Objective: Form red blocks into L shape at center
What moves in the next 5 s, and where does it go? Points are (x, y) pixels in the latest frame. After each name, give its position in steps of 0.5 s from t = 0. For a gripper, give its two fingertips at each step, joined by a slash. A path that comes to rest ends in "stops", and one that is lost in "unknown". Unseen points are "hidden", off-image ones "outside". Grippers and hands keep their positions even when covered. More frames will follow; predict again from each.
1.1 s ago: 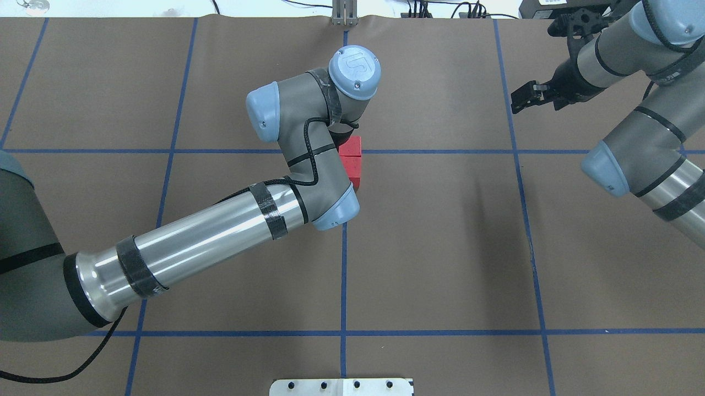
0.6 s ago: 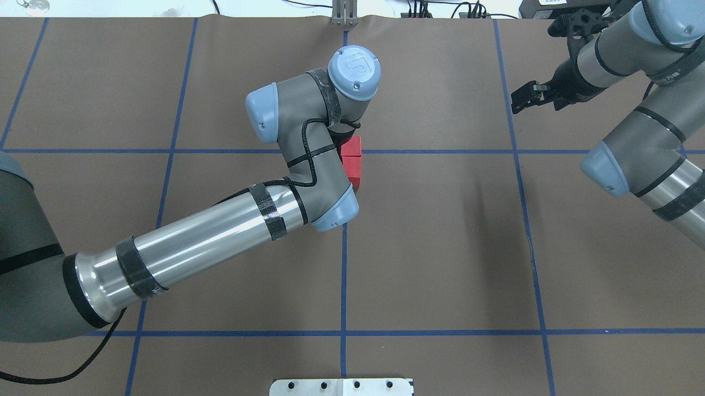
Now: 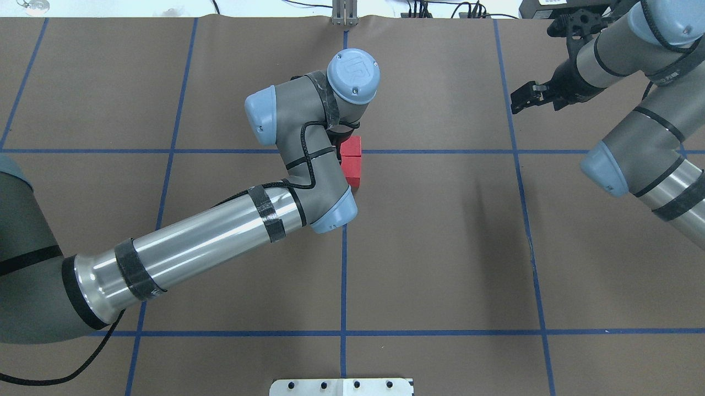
robot's left gripper: (326, 164)/(325, 127) (328, 160)/(327, 124) (321, 163)/(323, 126) (294, 158)/(300, 119) (167, 142)/(195, 108) (36, 121)/(88, 109) outside outside outside outside outside
robot's right gripper: (514, 110)/(553, 107) (514, 110)/(553, 106) (514, 109)/(553, 106) (522, 98)/(562, 96) (593, 82)/(632, 77) (686, 117)/outside outside outside outside outside outside

